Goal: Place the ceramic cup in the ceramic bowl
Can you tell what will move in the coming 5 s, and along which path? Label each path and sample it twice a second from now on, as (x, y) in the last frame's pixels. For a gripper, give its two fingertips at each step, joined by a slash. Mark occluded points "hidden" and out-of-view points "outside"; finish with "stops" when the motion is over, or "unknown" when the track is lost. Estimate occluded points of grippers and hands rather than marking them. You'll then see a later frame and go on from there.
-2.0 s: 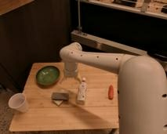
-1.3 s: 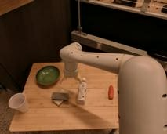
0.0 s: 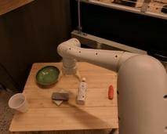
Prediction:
robot's right gripper: (77, 81)/(59, 82) (76, 80)/(57, 80) (75, 79)/(56, 80) (73, 78)/(54, 79) (72, 77)/(52, 78) (70, 77)/(50, 78) (69, 77)/(49, 77) (68, 76)/(48, 76) (68, 76)/(48, 75) (67, 76)/(47, 75) (67, 76)/(46, 75)

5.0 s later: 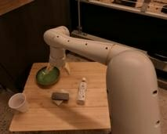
robot's right gripper: (67, 76)/(46, 75) (66, 76)/(45, 74) (65, 76)/(45, 74) (64, 76)/(44, 74) (63, 76)/(43, 74) (62, 76)/(42, 73) (62, 76)/(42, 73) (61, 75)/(41, 73) (60, 76)/(40, 73) (59, 76)/(39, 74) (58, 76)/(37, 74)

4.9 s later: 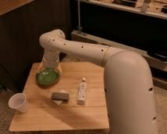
white cup: (19, 103) (19, 103) (19, 103) (19, 103) (20, 103) (20, 103) (20, 103) (23, 99) (26, 93) (30, 87) (33, 81)
robot's right gripper: (58, 76)/(38, 74) (57, 76)/(36, 75) (42, 87)/(21, 89) (33, 95)/(11, 99) (32, 97)/(11, 106) (29, 99)/(16, 104) (26, 100)/(21, 102) (31, 95)/(26, 97) (37, 86)/(32, 87) (44, 80)/(39, 80) (46, 75)/(42, 75)

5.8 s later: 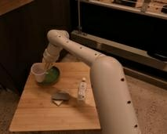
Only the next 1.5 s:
white cup: (39, 72) (44, 67) (46, 68) (46, 69)
robot's right gripper: (47, 70)/(43, 70) (52, 65)/(48, 65) (54, 68)/(50, 68) (53, 68)/(50, 68)

